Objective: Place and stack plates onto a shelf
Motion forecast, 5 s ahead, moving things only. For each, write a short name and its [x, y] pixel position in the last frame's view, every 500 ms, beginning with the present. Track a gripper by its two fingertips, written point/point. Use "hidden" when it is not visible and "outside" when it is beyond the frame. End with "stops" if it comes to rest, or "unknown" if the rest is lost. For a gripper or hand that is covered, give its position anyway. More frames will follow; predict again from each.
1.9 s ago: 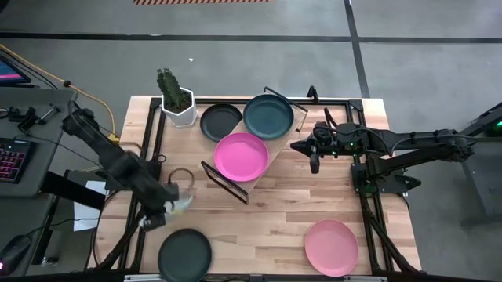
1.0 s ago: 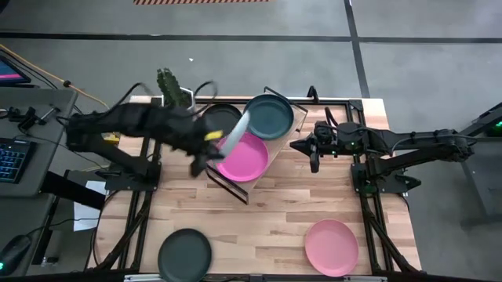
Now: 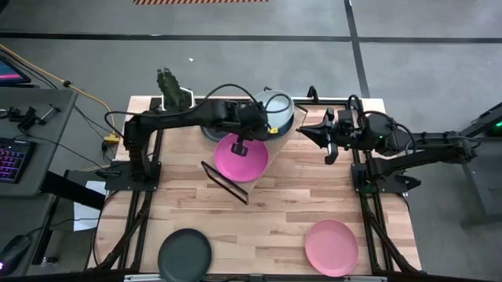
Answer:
robot's left gripper: [256, 131]/[256, 131] [257, 131]/[257, 131] [261, 129]/[261, 131] [260, 122]/[259, 129] [256, 124]/[257, 133] [253, 133]/[254, 141] [222, 118]/[222, 124] [219, 120]/[219, 126] stops
robot's right gripper: [301, 129]/[301, 129] [300, 129]/[300, 129] [300, 128]/[300, 128] [300, 127]/[300, 127] [300, 126]/[300, 126] [300, 127]/[300, 127] [300, 127]/[300, 127] [300, 128]/[300, 128] [298, 163]/[298, 161] [320, 203]/[321, 200] [332, 220]/[333, 216]

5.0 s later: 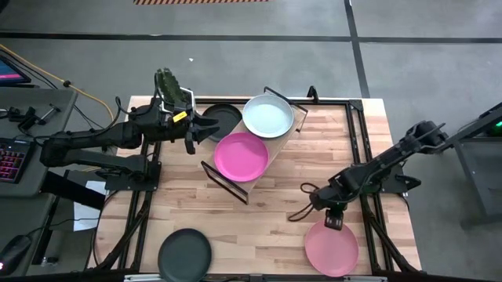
light pink plate: [332, 248] [332, 248] [332, 248] [331, 248] [329, 250] [318, 252] [296, 225] [265, 158] [245, 146] [241, 151] [243, 153]
robot's left gripper: [219, 121]/[219, 127] [219, 121]/[219, 127] [218, 121]/[219, 126] [218, 120]/[219, 126] [218, 120]/[219, 126] [218, 120]/[219, 126] [218, 120]/[219, 126] [211, 110]/[211, 117] [200, 104]/[199, 111] [203, 106]/[202, 113] [203, 106]/[202, 113]
robot's right gripper: [332, 220]/[333, 216] [331, 224]/[333, 220] [333, 225]/[334, 221] [334, 226]/[335, 224] [336, 228]/[336, 228] [327, 231]/[327, 231] [302, 206]/[302, 206] [284, 143]/[284, 143] [266, 148]/[266, 148] [264, 153]/[264, 153] [263, 155]/[267, 155]

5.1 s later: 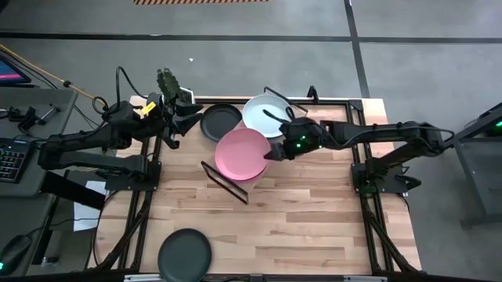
robot's left gripper: [203, 106]/[202, 113] [203, 106]/[202, 113] [202, 103]/[201, 109] [202, 103]/[201, 109] [202, 103]/[202, 109] [210, 109]/[211, 114] [235, 136]/[235, 136] [240, 126]/[240, 126] [236, 135]/[236, 135] [218, 115]/[218, 115] [207, 104]/[207, 104]
robot's right gripper: [265, 158]/[269, 157] [273, 157]/[276, 155] [260, 122]/[260, 122] [252, 133]/[252, 133] [259, 131]/[259, 131] [279, 146]/[279, 146] [298, 141]/[298, 141] [300, 138]/[300, 138] [299, 138]/[299, 138] [286, 172]/[286, 172] [269, 183]/[269, 183]

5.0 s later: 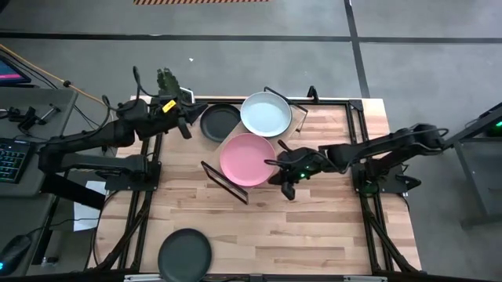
dark gray plate: [185, 256] [185, 256] [185, 256] [185, 256] [185, 256] [185, 256] [185, 256] [185, 257] [185, 253] [222, 192] [250, 139]
robot's left gripper: [207, 104]/[207, 104] [210, 105]/[210, 105] [211, 110]/[211, 110] [208, 172]/[207, 173] [190, 228]/[188, 232] [192, 222]/[190, 232] [197, 226]/[195, 236] [195, 231]/[194, 235] [184, 232]/[184, 232] [214, 182]/[214, 182] [251, 98]/[251, 98]
robot's right gripper: [269, 183]/[269, 183] [265, 177]/[265, 177] [284, 168]/[284, 168] [302, 150]/[302, 150] [303, 147]/[303, 147] [303, 147]/[303, 147] [305, 148]/[305, 148] stops

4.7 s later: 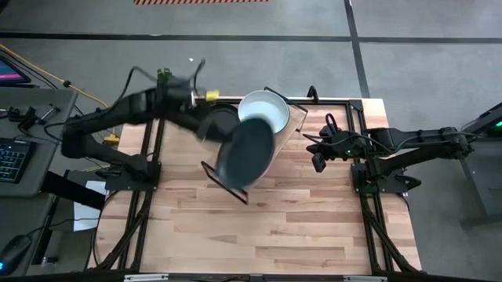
dark gray plate: [246, 154] [253, 130] [261, 107] [264, 105] [265, 109] [266, 110] [266, 112] stops
robot's left gripper: [231, 142]/[231, 142] [257, 93]/[257, 93] [242, 89]/[242, 89] [243, 95]/[243, 95] [246, 97]/[247, 98] [245, 96]/[249, 98] [246, 94]/[252, 98] [240, 81]/[246, 86] [235, 97]/[240, 102] [212, 108]/[217, 111] [194, 127]/[201, 126]

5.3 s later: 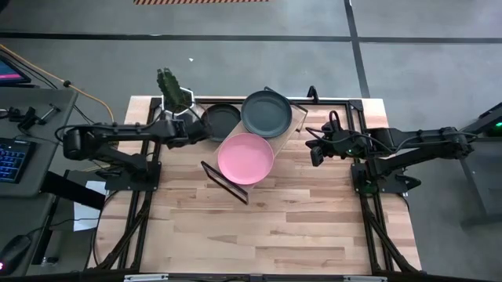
black plate: [221, 123] [221, 123] [221, 123] [224, 128] [220, 123] [210, 120] [224, 133] [237, 145] [250, 158] stops
robot's left gripper: [197, 134]/[203, 132] [199, 133]/[205, 130] [202, 138]/[207, 134] [205, 133]/[205, 133] [199, 126]/[199, 126] [188, 119]/[188, 119] [179, 94]/[179, 94] [209, 110]/[209, 110] [232, 135]/[232, 135] [237, 149]/[237, 149] [227, 139]/[227, 139]
robot's right gripper: [306, 143]/[306, 143] [306, 143]/[306, 143] [306, 143]/[306, 143] [306, 143]/[306, 143] [306, 144]/[306, 144] [306, 144]/[306, 144] [306, 144]/[306, 144] [306, 144]/[306, 144] [303, 135]/[303, 135] [305, 133]/[305, 133] [306, 131]/[306, 131]

